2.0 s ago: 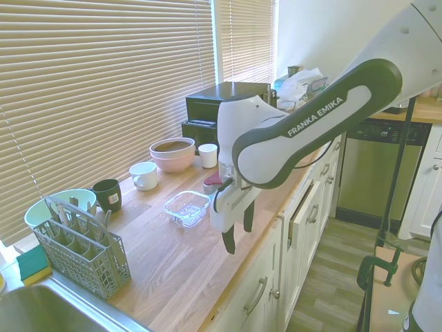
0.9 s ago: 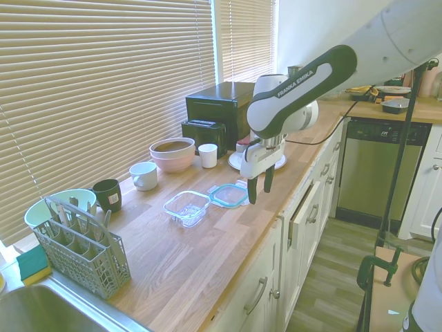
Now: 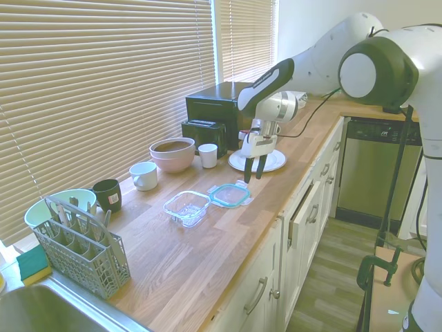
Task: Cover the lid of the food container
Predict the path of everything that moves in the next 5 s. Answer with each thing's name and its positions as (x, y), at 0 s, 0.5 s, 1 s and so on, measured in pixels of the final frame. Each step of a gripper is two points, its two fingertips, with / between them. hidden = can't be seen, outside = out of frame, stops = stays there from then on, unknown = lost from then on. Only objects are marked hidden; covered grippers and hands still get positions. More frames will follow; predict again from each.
clear lid with teal rim: (229, 195) (229, 195) (229, 195) (229, 196) (227, 197) (226, 199) (226, 199) (227, 196) (226, 190) (224, 182) (214, 179)
gripper: (258, 179)/(248, 183) (246, 180)/(236, 183) (245, 181)/(235, 183) (242, 186)/(231, 188) (239, 187)/(229, 190) (237, 189)/(231, 190) (237, 189)/(236, 189) (238, 187)/(238, 187) (236, 171)/(236, 171) (227, 161)/(227, 161) (216, 159)/(216, 159)

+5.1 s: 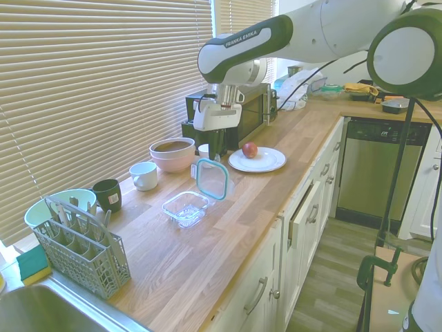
clear lid with teal rim: (212, 178) (206, 170) (203, 170) (206, 168) (202, 171) (203, 172) (205, 174) (198, 176) (191, 184) (185, 189) (182, 195)
gripper: (215, 158)/(215, 158) (208, 147)/(208, 147) (208, 147)/(208, 147) (208, 146)/(208, 146) (201, 149)/(201, 149) (205, 148)/(205, 148) (205, 153)/(205, 153) (195, 155)/(195, 155) (181, 169)/(181, 169) (171, 176)/(171, 176) (167, 190)/(167, 190)

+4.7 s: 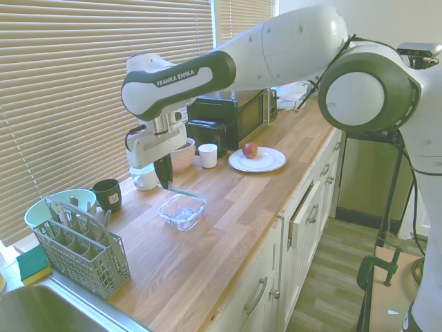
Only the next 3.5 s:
clear lid with teal rim: (182, 192) (182, 197) stops
gripper: (168, 183)/(168, 183) (166, 193)/(166, 193) (164, 204)/(164, 204) (168, 208)/(168, 208) (167, 206)/(167, 206) (166, 207)/(166, 207) (165, 207)/(165, 207) (172, 194)/(164, 200)

